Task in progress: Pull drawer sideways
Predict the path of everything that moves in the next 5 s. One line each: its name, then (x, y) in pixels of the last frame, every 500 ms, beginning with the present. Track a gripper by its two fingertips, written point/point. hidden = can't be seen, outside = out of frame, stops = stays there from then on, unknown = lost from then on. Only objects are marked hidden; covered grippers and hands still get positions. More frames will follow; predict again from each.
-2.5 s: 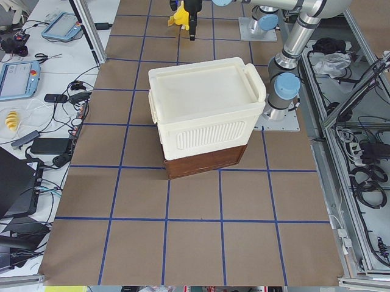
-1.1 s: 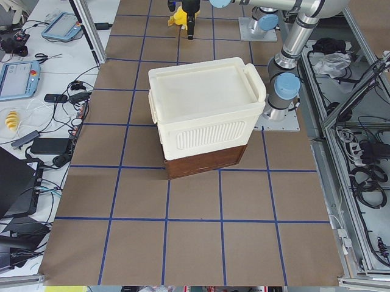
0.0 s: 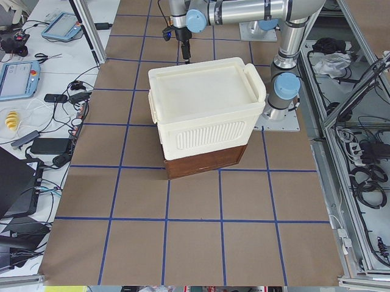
black robot gripper: (188, 65)/(187, 63) (186, 79)/(184, 76) (186, 88)/(184, 85) (186, 93)/(184, 90) (185, 98)/(183, 95) (184, 101)/(183, 98) (184, 102)/(183, 99) (184, 101)/(183, 98) (185, 99)/(184, 96) (186, 97)/(185, 94) (186, 95)/(185, 92)

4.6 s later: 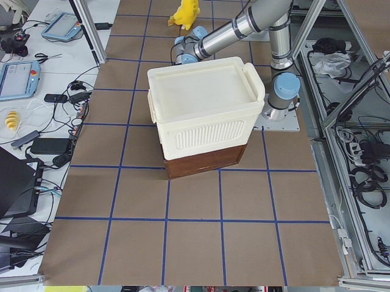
black robot gripper: (186, 97)/(185, 94) (186, 95)/(185, 92) (187, 93)/(185, 90) (187, 91)/(186, 88) (187, 89)/(186, 86) (188, 87)/(187, 84) (188, 85)/(187, 82) (188, 84)/(186, 81) (187, 82)/(185, 79) (184, 67)/(182, 64) (181, 52)/(179, 49)

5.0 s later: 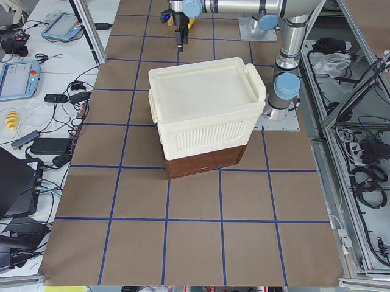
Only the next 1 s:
black robot gripper: (181, 52)/(179, 49) (186, 47)/(185, 45) (192, 42)/(192, 40)

